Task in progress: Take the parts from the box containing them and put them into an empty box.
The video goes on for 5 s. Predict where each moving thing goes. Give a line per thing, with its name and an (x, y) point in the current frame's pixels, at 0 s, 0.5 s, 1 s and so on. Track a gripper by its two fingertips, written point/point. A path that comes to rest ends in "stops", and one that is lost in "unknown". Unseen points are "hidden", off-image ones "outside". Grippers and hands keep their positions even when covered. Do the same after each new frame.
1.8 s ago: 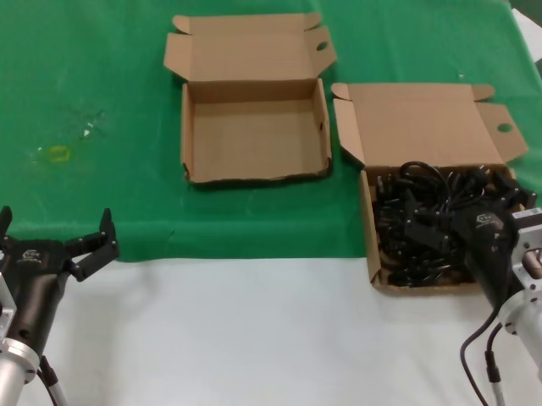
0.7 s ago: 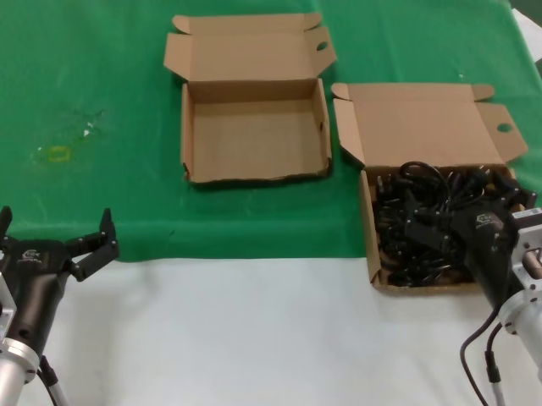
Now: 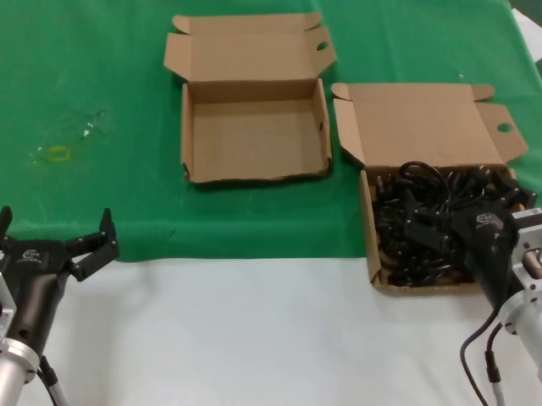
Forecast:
robot's left gripper: (4, 215)/(102, 213) (4, 215)/(102, 213) (6, 214)/(100, 212) (21, 208)/(90, 206) (39, 203)/(76, 202) (52, 201)/(64, 201) stops
robot's right gripper: (411, 195)/(494, 176) (411, 195)/(494, 176) (411, 195)/(494, 176) (411, 195)/(494, 176) (411, 195)/(494, 176) (411, 191)/(494, 173) (408, 190)/(491, 169) (404, 194)/(479, 157) (427, 209)/(481, 143) (462, 248)/(488, 168) (478, 259)/(481, 174)

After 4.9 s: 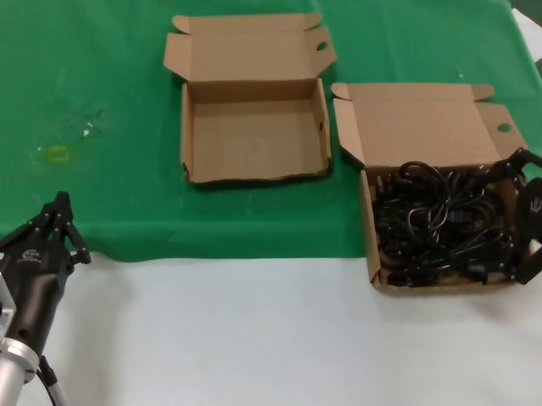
bundled black power cord: (442, 204) (442, 204) (442, 204) (442, 204) (442, 204) (442, 204) (442, 202) (445, 193) (444, 164) (393, 122) (326, 107)
robot's right gripper: (476, 263)/(482, 178) (473, 243)/(469, 161) (444, 241)/(438, 162) (437, 252)/(428, 173) (437, 256)/(428, 183) (432, 250)/(425, 196) (428, 236)/(425, 211) (434, 219)/(432, 200) (437, 188)/(436, 171) (390, 141)/(391, 124) (293, 120)/(294, 104)

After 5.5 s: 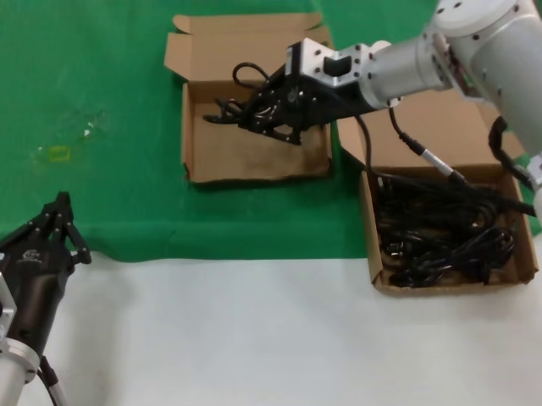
bundled black power cord: (257, 100) (253, 101) (245, 109) (239, 145) stops
robot's left gripper: (55, 201)/(61, 200) (55, 201)/(61, 200) (55, 201)/(61, 200) (55, 201)/(61, 200) (55, 201)/(61, 200) (49, 201)/(67, 201) (31, 205)/(83, 204) (14, 211)/(95, 209) (4, 215)/(102, 213) stops
robot's right gripper: (247, 122)/(247, 107) (239, 125)/(241, 111) (230, 131)/(232, 116) (233, 135)/(236, 108) (234, 145)/(240, 96) (217, 179)/(230, 112) (191, 214)/(224, 146) (204, 217)/(255, 160) (262, 207)/(326, 168) (354, 200)/(430, 177) (401, 197)/(483, 180)

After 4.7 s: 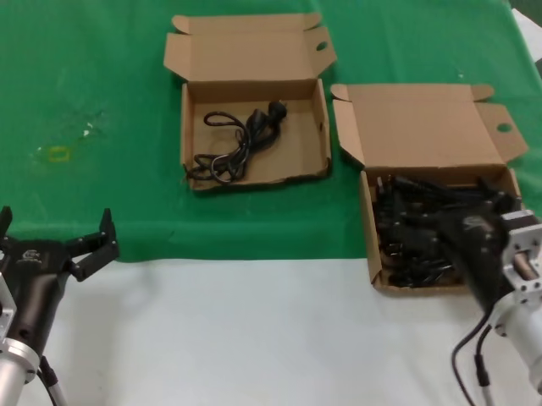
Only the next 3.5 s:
robot's right gripper: (391, 198)/(471, 180) (401, 197)/(483, 180) stops

